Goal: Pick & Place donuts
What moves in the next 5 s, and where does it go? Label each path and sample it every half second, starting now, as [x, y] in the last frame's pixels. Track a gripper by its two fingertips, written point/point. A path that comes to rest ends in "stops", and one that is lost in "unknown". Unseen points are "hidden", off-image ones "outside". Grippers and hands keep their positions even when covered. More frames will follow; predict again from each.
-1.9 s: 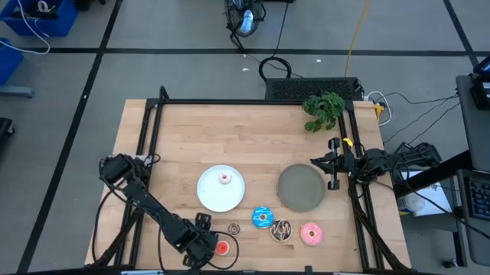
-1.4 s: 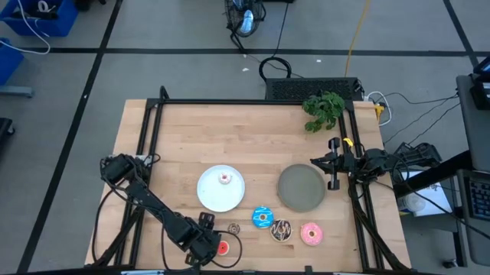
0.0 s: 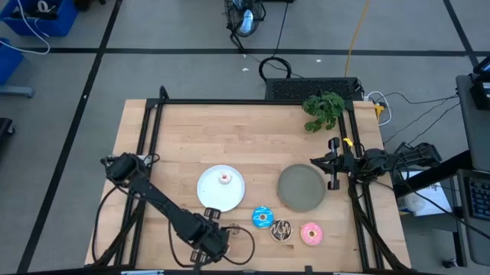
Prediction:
robot's left gripper: [213, 233]/[211, 242] [215, 225]/[212, 235] [217, 224]/[213, 234] [216, 224]/[213, 234] [219, 216]/[217, 226] [219, 192]/[217, 202] [226, 185]/[224, 195] [228, 185]/[226, 195] [236, 183]/[235, 194] stops

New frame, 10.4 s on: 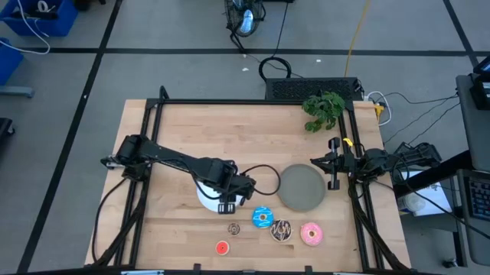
robot's left gripper: [232, 185]/[232, 194] [229, 195]/[229, 196] [223, 206]/[223, 207] [236, 219]/[236, 219] [237, 225]/[237, 225] [236, 224]/[236, 224] [238, 224]/[238, 225] [240, 223]/[237, 233] [241, 220]/[237, 236] [238, 220]/[233, 234] [239, 223]/[233, 237]

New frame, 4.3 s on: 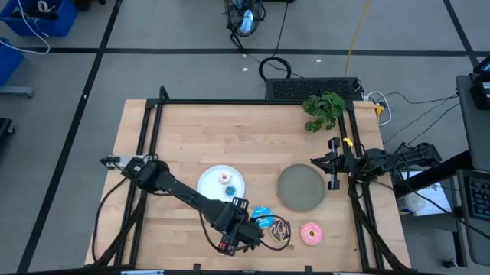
robot's left gripper: [240, 220]/[236, 235] [239, 221]/[233, 235] [241, 224]/[234, 238] [239, 224]/[232, 237] [240, 221]/[232, 237] [240, 223]/[233, 237] [240, 224]/[232, 239] [237, 226]/[233, 235] [235, 227]/[233, 232] [238, 217]/[234, 226] [234, 213]/[231, 222]

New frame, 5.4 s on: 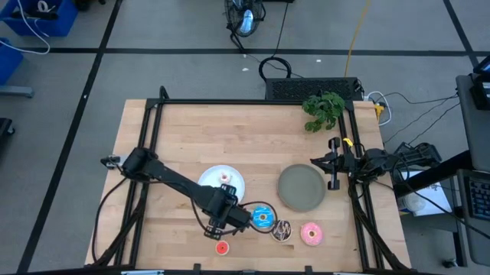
robot's left gripper: [225, 209]/[222, 219] [224, 202]/[221, 212] [214, 185]/[213, 195] [208, 180]/[208, 190] [215, 184]/[215, 193] [213, 185]/[213, 194] [213, 182]/[214, 196] [218, 181]/[217, 198] [219, 190]/[218, 207] [220, 194]/[218, 212] [220, 196]/[220, 214]

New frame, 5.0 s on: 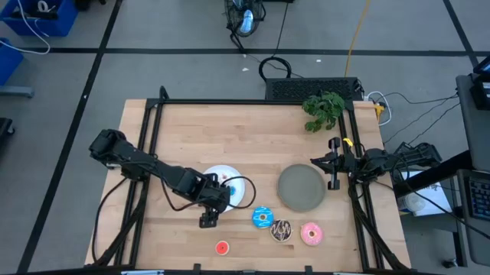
robot's left gripper: [220, 196]/[220, 214] [221, 195]/[221, 213] [231, 208]/[228, 224] [234, 222]/[232, 231] [236, 226]/[234, 235] [238, 234]/[234, 244] [242, 243]/[237, 257] [236, 241]/[231, 260] [229, 244]/[224, 262] [230, 240]/[224, 257] [228, 241]/[222, 258]

